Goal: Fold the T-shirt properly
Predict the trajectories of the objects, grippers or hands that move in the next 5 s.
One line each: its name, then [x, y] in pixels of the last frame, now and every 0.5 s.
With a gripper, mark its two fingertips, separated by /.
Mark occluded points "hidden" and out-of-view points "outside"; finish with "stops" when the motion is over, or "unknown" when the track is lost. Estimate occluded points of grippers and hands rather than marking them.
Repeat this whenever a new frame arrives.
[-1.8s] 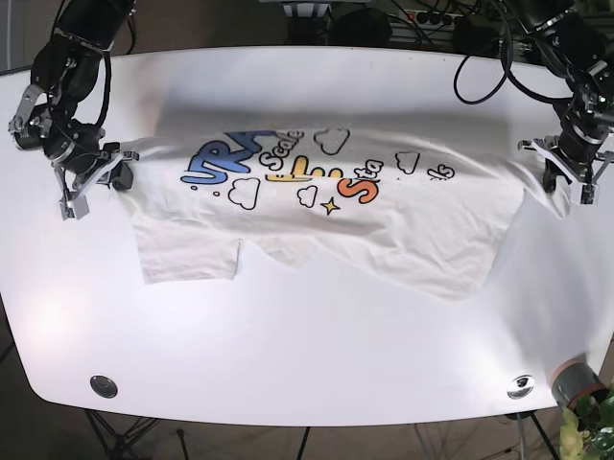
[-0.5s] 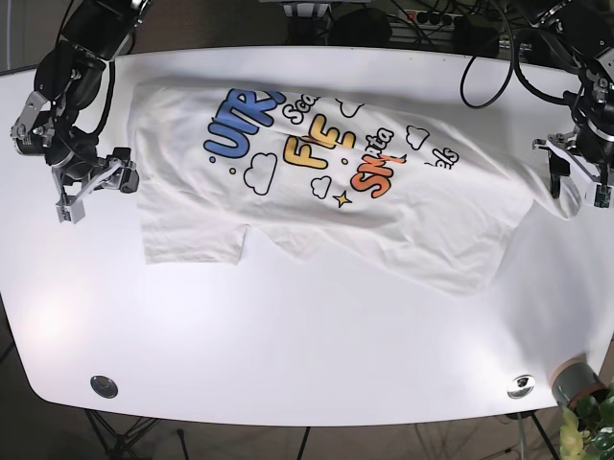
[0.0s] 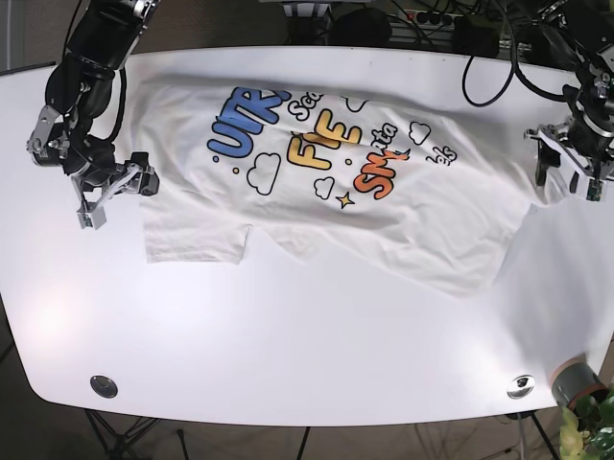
robot's left gripper: [571, 193]/[541, 186] [535, 168]/[507, 158] [541, 166]/[516, 155] [540, 172]/[516, 156] [545, 147]/[520, 136] [532, 151]/[506, 139] [567, 246]/[538, 241] [547, 268]/[521, 267] [526, 251]/[497, 254] [480, 254]/[453, 255] [461, 246]/[459, 246]
robot's right gripper: [154, 191]/[127, 188] [167, 184]/[141, 180] [156, 181]/[154, 181] stops

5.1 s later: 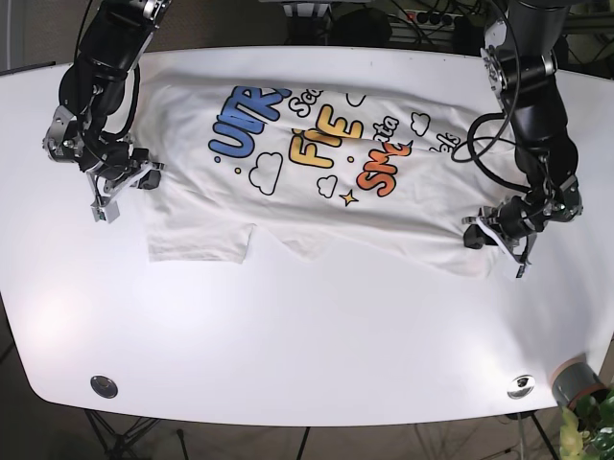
white printed T-shirt: [329, 176] [338, 222] [347, 268] [328, 348] [312, 402] [312, 299] [321, 241] [321, 221] [321, 207] stops
robot's left gripper: [468, 244]/[467, 244] [494, 281]/[493, 281] [501, 368]/[500, 367] outside [543, 455]/[542, 455] [514, 324]/[513, 323] [516, 221]/[515, 220] [522, 168]/[521, 167] [537, 170]/[509, 154] [553, 199]/[523, 186] [554, 191]/[526, 179]
robot's right gripper: [155, 185]/[152, 184] [141, 234]/[139, 234] [126, 350]/[124, 349] outside [54, 447]/[51, 447] [73, 302]/[71, 302] [112, 192]/[109, 193] [121, 146]/[118, 146] [136, 140]/[97, 143] [133, 191]/[92, 193] [143, 227]/[105, 223]

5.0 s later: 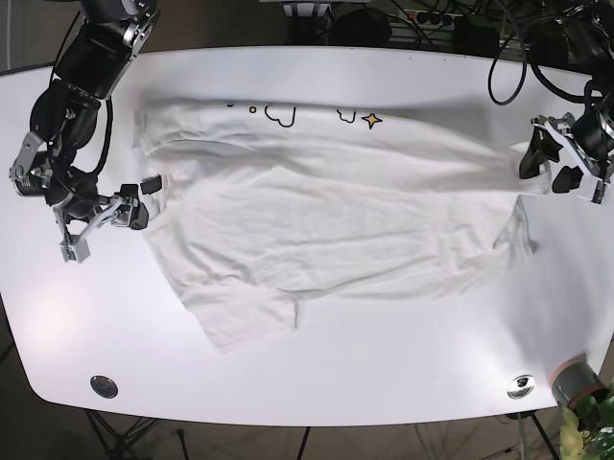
white printed T-shirt: [323, 207] [333, 205] [342, 202] stops
robot's left gripper: [554, 191]/[526, 179] [591, 194]/[562, 186] [573, 192]/[547, 182] [537, 153]/[515, 146] [553, 171]/[524, 156] [527, 152]/[503, 142] [496, 166]/[477, 156] [515, 175]/[494, 162] outside/[604, 189] outside outside/[587, 237]
robot's right gripper: [143, 227]/[105, 223] [169, 248]/[132, 246] [195, 242]/[158, 242] [202, 242]/[165, 241] [203, 242]/[166, 241] [204, 241]/[167, 241] [204, 241]/[167, 241] [204, 241]/[167, 241] [219, 239]/[182, 241] [205, 235]/[202, 235] [202, 234]/[199, 234]

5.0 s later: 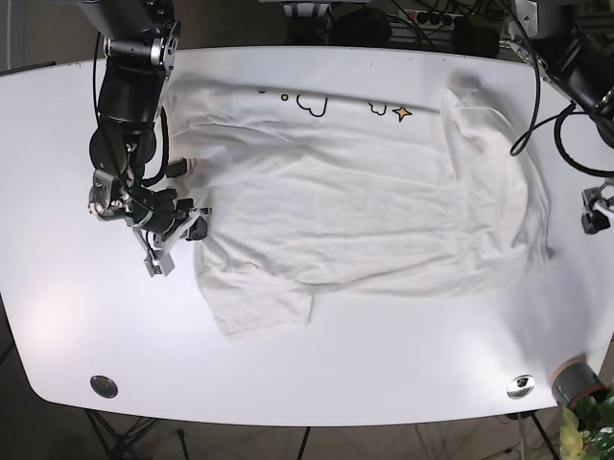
white printed T-shirt: [343, 198] [343, 198] [343, 198] [343, 198] [343, 198] [342, 201] [340, 251] [337, 365] [333, 391] [329, 325] [325, 253]
robot's left gripper: outside/[587, 237] [578, 251]/[550, 262] [556, 239]/[529, 250] [540, 244]/[512, 254] [514, 251]/[502, 257] [526, 251]/[524, 251] [524, 292]/[522, 292] [564, 426]/[561, 426] outside [561, 347]/[558, 346] [539, 240]/[537, 240]
robot's right gripper: [202, 234]/[199, 234] [203, 233]/[200, 234] [201, 233]/[198, 233] [202, 233]/[199, 234] [202, 233]/[199, 233] [197, 242]/[194, 242] [173, 288]/[170, 288] [113, 419]/[110, 420] outside [104, 331]/[101, 332] [125, 230]/[122, 230]

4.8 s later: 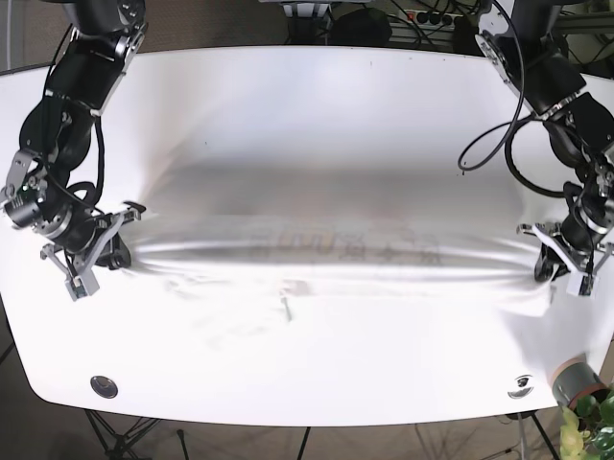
white printed T-shirt: [326, 266] [324, 234] [323, 206] [328, 187] [332, 180] [332, 180] [331, 174] [330, 165] [328, 157] stops
robot's left gripper: [545, 280]/[543, 279] [531, 196]/[529, 196] [538, 167]/[533, 166] [554, 139]/[529, 132] [569, 155]/[542, 147] [558, 155]/[530, 145] [550, 142]/[525, 135] [554, 137]/[529, 130] [556, 124]/[530, 115] [563, 146]/[535, 135] [577, 157]/[550, 151]
robot's right gripper: [122, 262]/[119, 263] [130, 190]/[127, 191] [139, 154]/[136, 155] [160, 108]/[118, 128] [165, 117]/[129, 134] [182, 114]/[156, 127] [175, 116]/[156, 125] [176, 106]/[158, 113] [156, 88]/[140, 95] [148, 112]/[131, 122] [185, 153]/[155, 170]

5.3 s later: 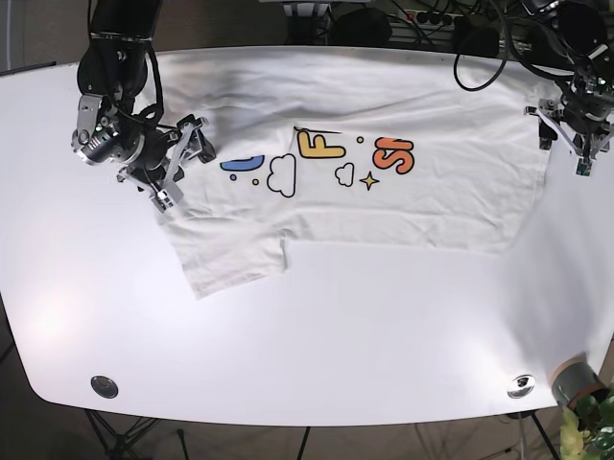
white printed T-shirt: [330, 156] [330, 156] [329, 157] [328, 159] [328, 159] [328, 159] [328, 159] [328, 159] [328, 159] [329, 166] [329, 174]
robot's left gripper: [573, 153]/[546, 148] [570, 148]/[544, 142] [570, 148]/[544, 142] [570, 148]/[544, 142] [572, 164]/[546, 159] [571, 160]/[545, 155] [572, 160]/[546, 155] [589, 193]/[557, 187] [561, 248]/[524, 249] [521, 245]/[488, 243] [507, 242]/[504, 242]
robot's right gripper: [208, 161]/[180, 177] [204, 160]/[196, 165] [199, 177]/[195, 179] [216, 183]/[191, 197] [182, 223]/[150, 234] [187, 271]/[158, 276] [203, 265]/[176, 268] [222, 261]/[204, 263] [215, 260]/[212, 260] stops

